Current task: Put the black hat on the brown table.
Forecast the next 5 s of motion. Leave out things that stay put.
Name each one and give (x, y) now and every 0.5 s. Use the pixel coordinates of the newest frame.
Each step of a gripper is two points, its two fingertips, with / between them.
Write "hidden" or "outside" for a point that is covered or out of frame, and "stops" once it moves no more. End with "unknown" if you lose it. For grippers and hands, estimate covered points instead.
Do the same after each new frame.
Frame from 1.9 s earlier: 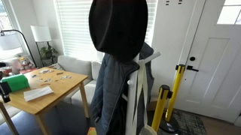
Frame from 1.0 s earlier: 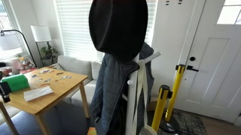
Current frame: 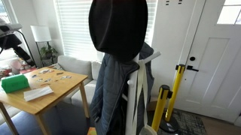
black hat: (118, 27) (118, 27) (118, 27) (118, 27) (118, 27) (118, 27) (118, 27) (118, 27) (118, 27) (118, 27) (108, 22)
gripper: (35, 65)/(33, 64) (45, 50)/(47, 50) (59, 46)/(66, 46) (59, 45)/(67, 45) (69, 39)/(77, 37) (82, 26)/(91, 23) (88, 23)/(98, 20) (94, 24)/(104, 22) (97, 26)/(106, 25) (102, 27)/(105, 27) (101, 20)/(102, 20)

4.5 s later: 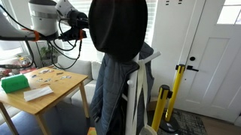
black hat: (118, 27) (107, 22) (97, 17) (78, 21) (75, 35) (59, 56) (59, 58) (61, 60) (67, 65) (72, 68) (75, 70)
gripper: (102, 27)/(105, 27) (101, 19)/(101, 19) (92, 7)/(92, 7) (73, 16)/(73, 16) (58, 30)/(59, 30) (51, 42)/(51, 43) (50, 45)/(50, 45) (51, 48)/(51, 48) (58, 55)/(58, 55) (63, 60)/(63, 60) (66, 64)/(66, 64)

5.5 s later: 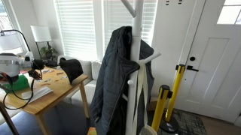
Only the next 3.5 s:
black hat: (71, 69) (66, 73) (64, 75) (64, 76) (64, 78) stops
white folded paper: (37, 94) (24, 98) (21, 99) stops
gripper: (63, 64)/(63, 64) (57, 73)/(57, 73) (54, 75)/(54, 76) (53, 75)/(53, 75) (49, 73)/(46, 75) (35, 70)/(30, 74) (16, 66)/(10, 67) (2, 61)/outside

